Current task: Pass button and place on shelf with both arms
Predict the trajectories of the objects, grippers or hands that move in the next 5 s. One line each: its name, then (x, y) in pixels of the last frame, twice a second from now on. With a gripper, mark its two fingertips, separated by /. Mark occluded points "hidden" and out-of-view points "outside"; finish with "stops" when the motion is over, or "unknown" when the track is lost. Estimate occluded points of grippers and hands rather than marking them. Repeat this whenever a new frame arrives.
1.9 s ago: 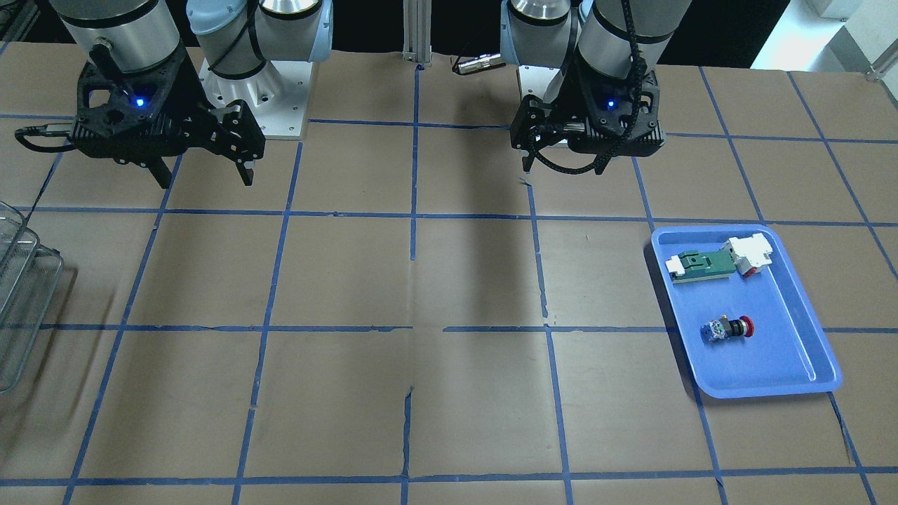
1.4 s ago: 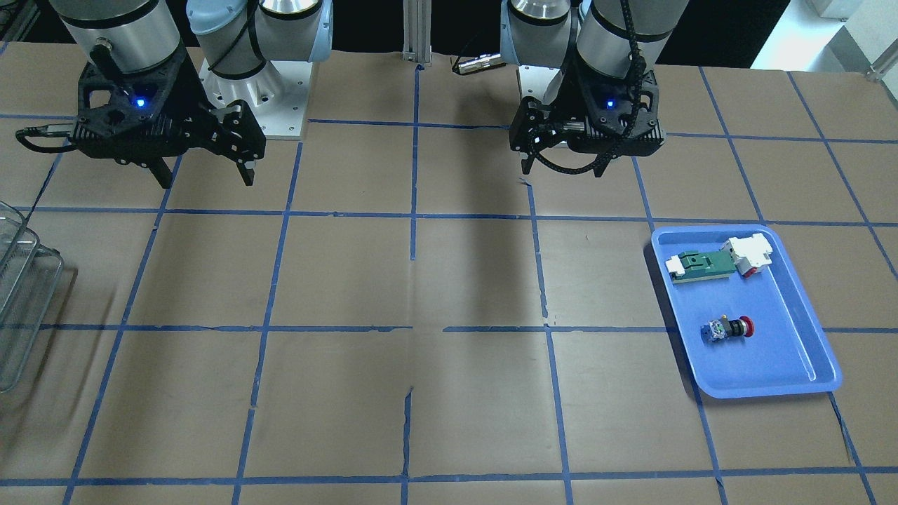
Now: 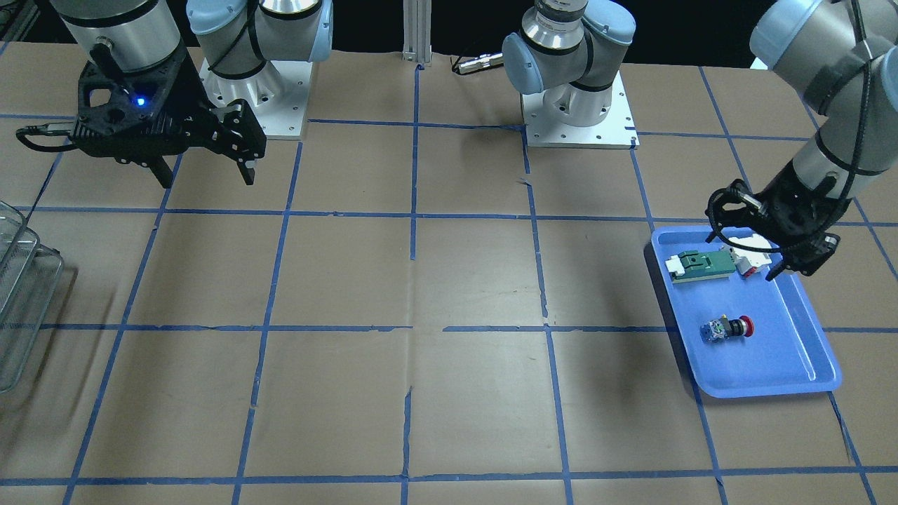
red-capped push button: (727, 328) (727, 328) (727, 328) (727, 328) (727, 328) (726, 326) (715, 322) (675, 306) (610, 276) (495, 214) (381, 152)
robot's left gripper: (764, 274)/(709, 240) (778, 335)/(734, 293) (763, 354)/(727, 312) (760, 345)/(727, 306) (750, 338)/(724, 307) (746, 339)/(723, 311) (740, 337)/(726, 319) (714, 337)/(701, 317) (623, 301)/(615, 278) (502, 247)/(497, 222) (383, 188)/(383, 162)
robot's right gripper: (248, 181)/(172, 184) (248, 182)/(173, 184) (248, 184)/(173, 186) (249, 185)/(174, 187) (249, 185)/(175, 188) (249, 185)/(174, 188) (246, 185)/(170, 188) (241, 183)/(164, 185) (225, 176)/(147, 187) (219, 154)/(148, 185) (230, 141)/(173, 192)

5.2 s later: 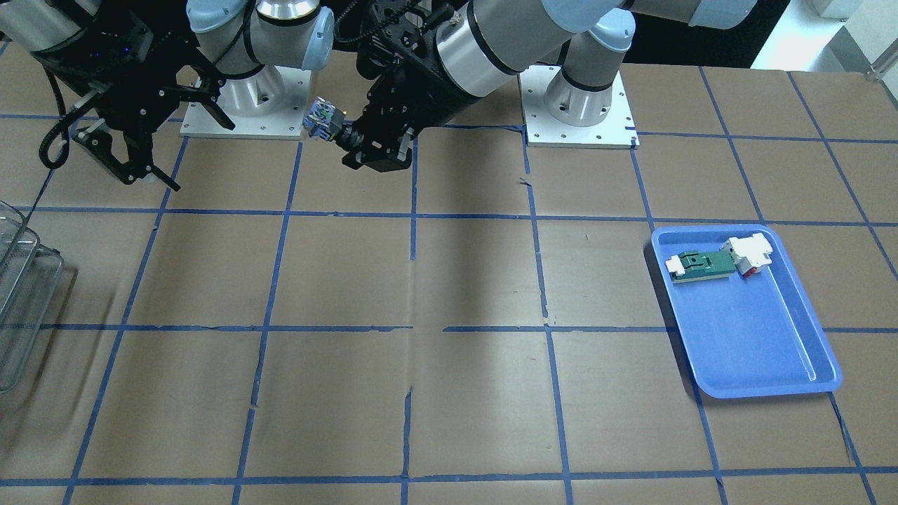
red-capped push button: (333, 126) (313, 103) (293, 81) (273, 58) (272, 55) stops
robot's left gripper: (346, 162)/(349, 137) (292, 122)/(299, 98) (284, 113)/(292, 90) (285, 102)/(293, 79) stops
robot's right gripper: (228, 129)/(178, 185) (219, 91)/(191, 145) (217, 36)/(199, 80) (238, 22)/(215, 61) (253, 33)/(226, 65) (268, 28)/(239, 61) (268, 19)/(239, 50) (268, 17)/(236, 48) (271, 18)/(235, 52) (273, 23)/(238, 59) (272, 37)/(249, 61)

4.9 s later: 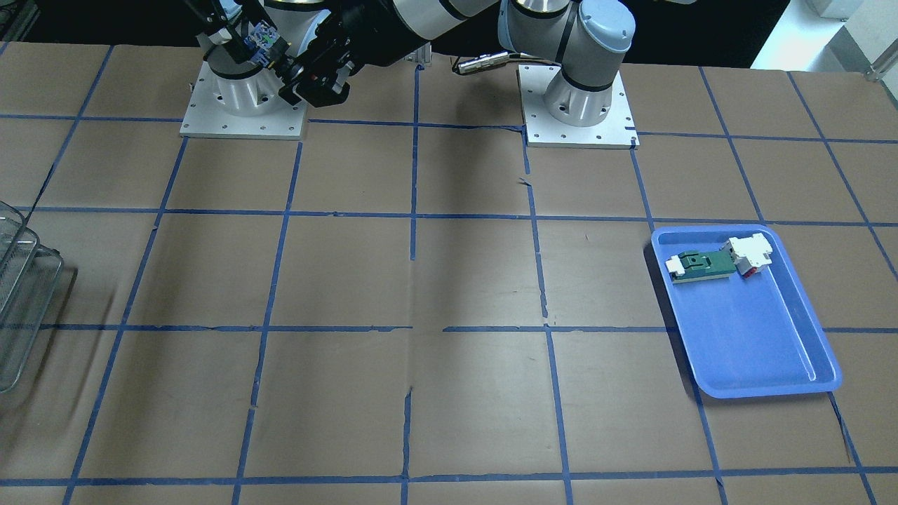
red-capped push button: (275, 50) (277, 51) (278, 52) (249, 79) (116, 171) (28, 231) hidden hidden hidden hidden hidden
robot's left gripper: (285, 97)/(293, 74) (284, 93)/(292, 68) (284, 96)/(297, 56) (320, 113)/(329, 60) (445, 182)/(425, 129) (561, 227)/(517, 177) (616, 224)/(549, 193) (625, 187)/(554, 178) (615, 177)/(546, 172) stops
robot's right gripper: (272, 36)/(248, 61) (268, 45)/(253, 60) (268, 45)/(253, 61) (265, 46)/(250, 61) (177, 114)/(156, 131) outside outside outside outside outside (141, 176)/(54, 202)

